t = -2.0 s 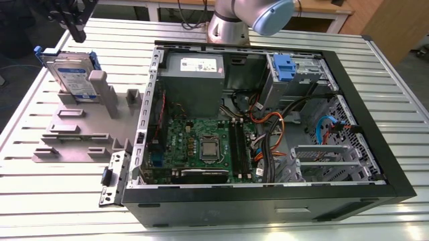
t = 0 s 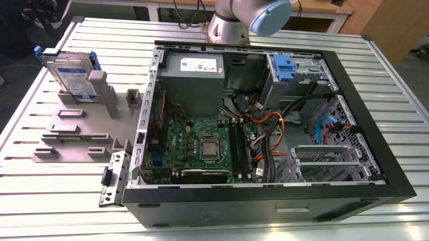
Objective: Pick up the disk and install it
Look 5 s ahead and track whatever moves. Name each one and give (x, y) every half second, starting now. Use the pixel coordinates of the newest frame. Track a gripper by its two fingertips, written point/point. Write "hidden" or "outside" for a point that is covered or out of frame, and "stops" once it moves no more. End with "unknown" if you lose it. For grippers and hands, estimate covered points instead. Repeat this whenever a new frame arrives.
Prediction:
gripper: (60, 39)/(59, 39) (57, 39)/(57, 39) (54, 39)/(54, 39) (51, 38)/(51, 38) (48, 38)/(47, 38) (44, 38)/(44, 38) stops

